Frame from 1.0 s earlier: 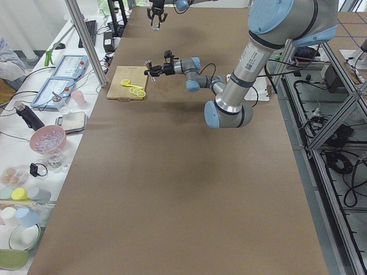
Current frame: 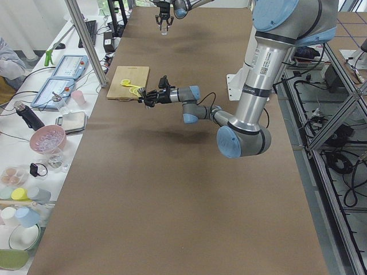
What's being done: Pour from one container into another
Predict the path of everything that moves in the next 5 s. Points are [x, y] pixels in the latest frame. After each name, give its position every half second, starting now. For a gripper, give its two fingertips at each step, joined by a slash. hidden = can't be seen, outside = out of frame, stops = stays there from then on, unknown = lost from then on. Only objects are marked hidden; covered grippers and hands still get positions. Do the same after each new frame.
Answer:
steel jigger: [144, 99] [149, 115] [157, 127] [166, 138] [167, 141] stops
small clear glass: [164, 30] [164, 36] [165, 39] [166, 42] [166, 43] [165, 44] stops
robot's left gripper: [139, 101]/[139, 99] [141, 119]/[142, 117] [154, 130]/[154, 128] [161, 142]/[160, 139] [161, 146]/[160, 143] [162, 146]/[161, 143] [166, 149]/[164, 137] [171, 142]/[169, 129] [174, 139]/[174, 126] [180, 122]/[180, 111] [181, 98]/[181, 90]
robot's right gripper: [168, 32]/[162, 32] [169, 38]/[163, 38] [167, 43]/[161, 42] [170, 45]/[164, 44] [171, 46]/[165, 45] [171, 46]/[165, 46] [172, 46]/[163, 45] [173, 45]/[163, 44] [172, 45]/[162, 44] [171, 45]/[161, 43] [166, 41]/[156, 38]

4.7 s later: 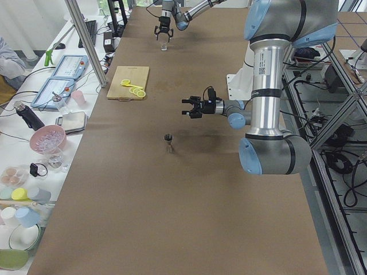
robot's left gripper: [182, 112]/[182, 102] [179, 93]/[180, 85] [166, 88]/[168, 82] [155, 92]/[159, 86] [153, 115]/[157, 105] [143, 134]/[151, 122] [138, 157]/[150, 144] [150, 197]/[162, 179] [171, 216]/[182, 196] [177, 225]/[186, 203] [174, 224]/[175, 201]
robot's right gripper: [169, 43]/[159, 41] [164, 40]/[154, 37] [159, 36]/[150, 34] [151, 26]/[144, 22] [150, 19]/[146, 14] [152, 11]/[151, 6] [162, 7]/[162, 2] [169, 2]/outside [172, 1]/outside [176, 3]/outside [177, 3]/outside

